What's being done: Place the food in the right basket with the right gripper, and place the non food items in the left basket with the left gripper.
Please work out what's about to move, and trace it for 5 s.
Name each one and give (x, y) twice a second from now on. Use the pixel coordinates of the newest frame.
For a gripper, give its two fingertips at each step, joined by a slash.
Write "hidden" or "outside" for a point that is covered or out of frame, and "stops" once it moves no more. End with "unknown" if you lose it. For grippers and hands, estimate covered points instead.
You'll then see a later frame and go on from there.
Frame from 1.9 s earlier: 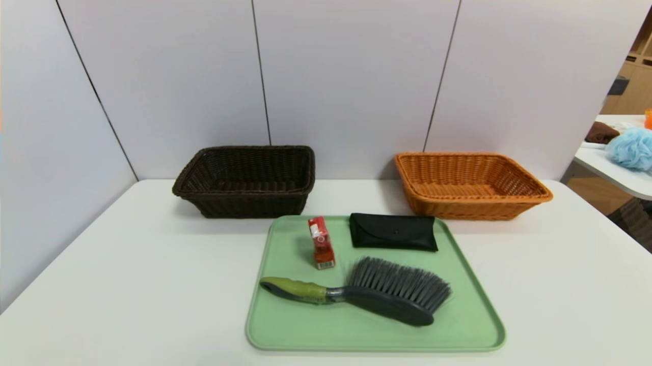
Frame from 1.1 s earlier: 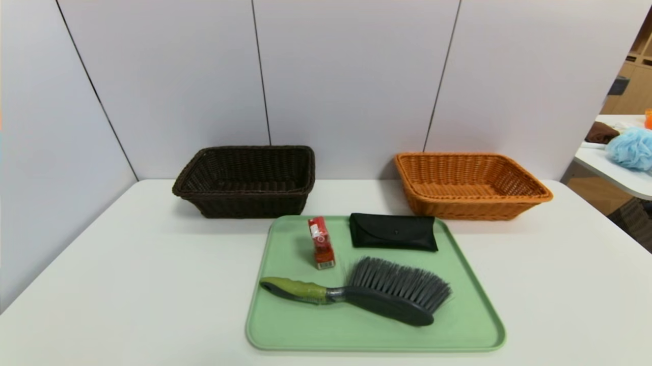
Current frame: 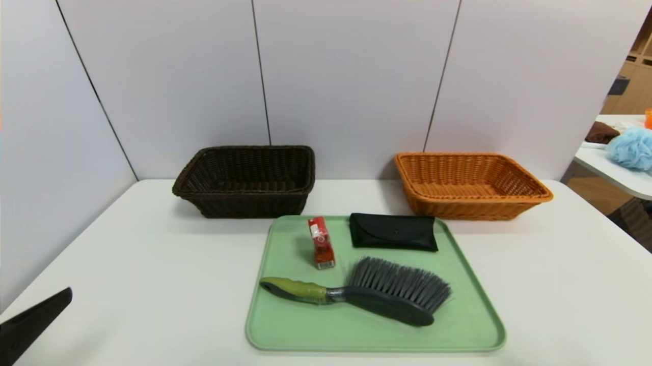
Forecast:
robot's left gripper: outside/(65, 276) (46, 231)/(112, 238) (90, 231)/(145, 246) (169, 240)/(213, 276) (269, 243)/(310, 293) (316, 252)/(349, 316) (326, 259)/(344, 332) (334, 265)/(342, 336) (338, 274)/(344, 343) (339, 276)/(340, 340) (326, 270)/(327, 330)
robot's right gripper: outside (615, 252)/outside (611, 298)/outside (610, 308)/outside (596, 314)/outside (584, 317)/(641, 295) (580, 318)/(636, 297) (579, 324)/(635, 304) (579, 331)/(634, 311) (582, 335)/(637, 315) (583, 336)/(639, 317)

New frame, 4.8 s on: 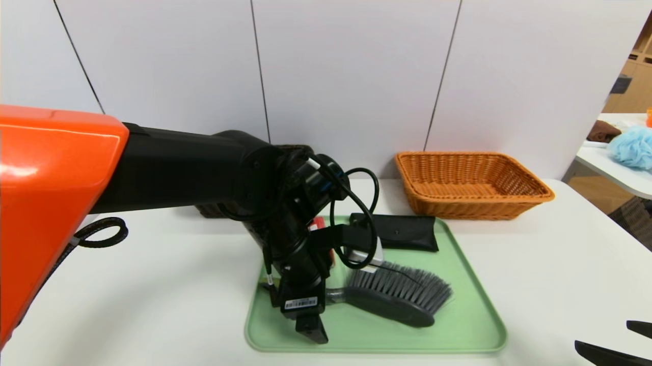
robot's left gripper: (331, 271)/(332, 333) (325, 270)/(326, 328) (328, 271)/(330, 328) (328, 272)/(330, 329) (328, 273)/(330, 330) (328, 273)/(330, 330) (328, 275)/(330, 332) (328, 275)/(330, 333) (329, 275)/(330, 333) (329, 280)/(330, 326) (330, 296)/(330, 305)

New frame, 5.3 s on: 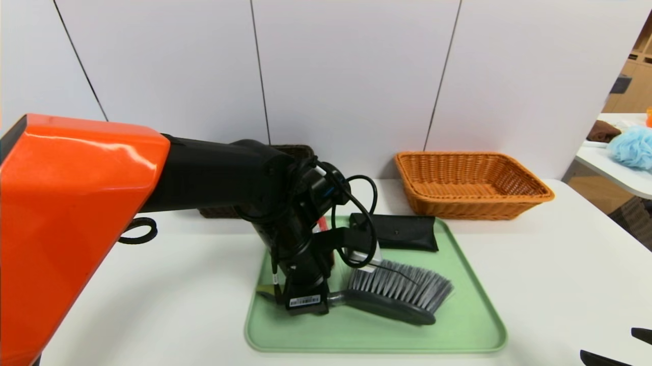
grey brush with green handle: (367, 293) (357, 290) (352, 283) (354, 275) (346, 238) (312, 169) (275, 151) (267, 151) (263, 152) (262, 157) (261, 160)
robot's left gripper: (330, 295)/(330, 305) (328, 289)/(328, 299) (328, 280)/(328, 291) (329, 272)/(329, 284) (324, 240)/(326, 252) (291, 174)/(294, 182) (255, 154)/(258, 160) (233, 154)/(235, 160) (241, 157)/(243, 162) (240, 162)/(242, 167) (239, 166)/(240, 171)
robot's right gripper: (588, 344)/(644, 324) (589, 344)/(644, 324) (590, 345)/(645, 325) (590, 348)/(645, 327) (593, 351)/(648, 329) (595, 353)/(650, 333) (595, 356)/(650, 335) outside/(648, 350) outside/(650, 351) stops

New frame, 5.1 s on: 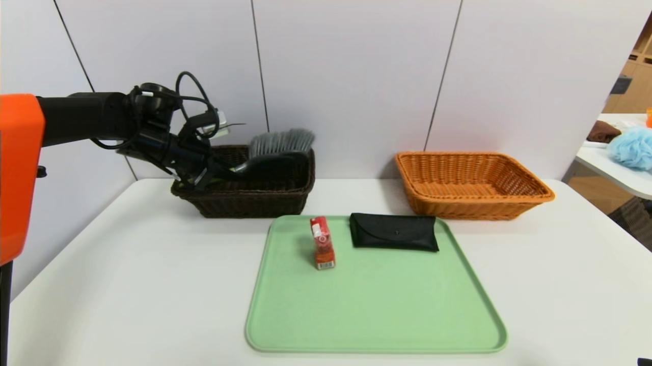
robot's left gripper: (238, 167)/(240, 172) (236, 160)/(242, 178) (234, 142)/(248, 164) (229, 125)/(252, 138) (237, 144)/(265, 151) (250, 193)/(283, 208) (231, 223)/(268, 249) (197, 229)/(247, 249) (189, 251)/(241, 273) (193, 254)/(245, 279) (193, 255)/(245, 280)
robot's right gripper: outside/(651, 355) outside outside/(651, 355) outside/(651, 353) outside (603, 364)/outside (596, 346)/(650, 326) (579, 309)/(630, 292) (528, 274)/(572, 253) (446, 256)/(483, 233) (400, 239)/(441, 225)

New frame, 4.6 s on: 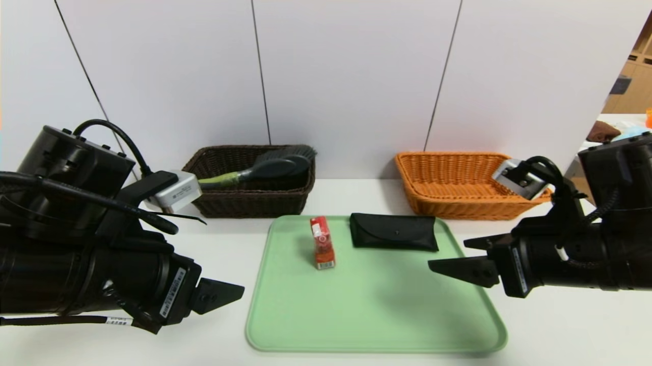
red drink carton: (322, 243) (322, 243) (322, 243) (322, 243) (322, 243) (322, 243) (322, 243) (322, 243) (322, 243) (324, 242) (348, 209)
robot's right gripper: (435, 253)/(472, 232) (390, 237)/(432, 223) (345, 245)/(389, 225) (316, 253)/(361, 228) (300, 250)/(346, 224) (298, 247)/(343, 223) (299, 242)/(342, 219) (300, 243)/(342, 220) (305, 239)/(335, 224) (317, 233)/(324, 229) (324, 211)/(332, 208)

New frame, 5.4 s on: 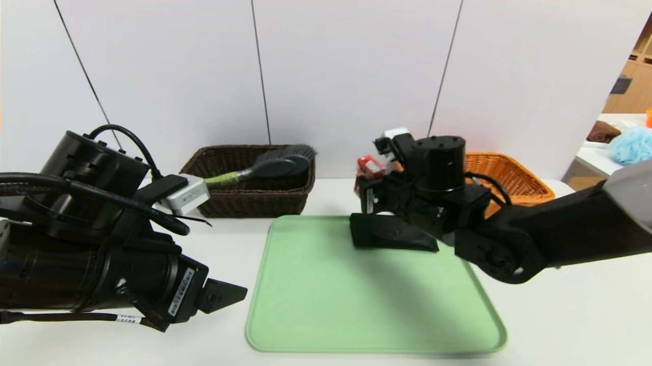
red drink carton: (369, 180) (440, 147) (478, 154) (472, 162) (467, 168) (465, 172) (461, 180) stops
robot's left gripper: (196, 257)/(248, 281) (199, 252)/(250, 276) (198, 255)/(249, 279) (197, 255)/(248, 280) (197, 256)/(248, 280) (196, 256)/(248, 280) (196, 257)/(247, 281) (197, 252)/(248, 276) (200, 244)/(252, 267) (216, 235)/(266, 259) (221, 236)/(270, 261)
robot's right gripper: (364, 169)/(372, 167) (440, 136)/(449, 135) (478, 144)/(486, 144) (473, 153)/(481, 153) (468, 158)/(476, 158) (467, 160)/(475, 160) (457, 158)/(485, 157) (466, 143)/(506, 142) (495, 143)/(547, 142) (525, 191)/(582, 188) (544, 233)/(602, 226)

